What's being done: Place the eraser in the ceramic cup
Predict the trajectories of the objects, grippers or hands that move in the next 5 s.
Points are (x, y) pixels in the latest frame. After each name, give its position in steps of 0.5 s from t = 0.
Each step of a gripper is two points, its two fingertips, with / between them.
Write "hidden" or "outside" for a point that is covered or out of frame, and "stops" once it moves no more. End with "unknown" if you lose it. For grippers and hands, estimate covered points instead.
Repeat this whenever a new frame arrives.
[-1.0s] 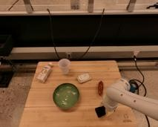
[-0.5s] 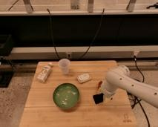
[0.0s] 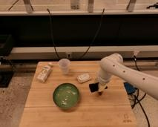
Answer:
small eraser: (102, 90) (98, 87) (94, 84) (90, 81) (86, 78) (81, 75) (77, 72) (73, 69) (69, 65) (68, 65) (67, 65)
robot's right gripper: (97, 88)/(96, 87) (92, 78)/(91, 77) (86, 72)/(85, 71) (80, 68)/(79, 67) (75, 65)/(74, 64) (71, 64)/(71, 63) (69, 63)/(68, 62) (67, 64)/(67, 63) (66, 64)/(66, 64) (65, 65)/(65, 64) (65, 65)/(64, 64)

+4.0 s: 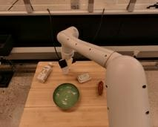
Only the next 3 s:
small eraser: (69, 65) (68, 65) (67, 65) (67, 65) (66, 65) (65, 64) (65, 67)
robot's right gripper: (66, 64)/(66, 64) (65, 65)/(65, 64) (65, 65)/(64, 64) (65, 65)/(64, 64) (65, 64)/(64, 64) (63, 63)/(62, 62) (65, 65)/(60, 61)

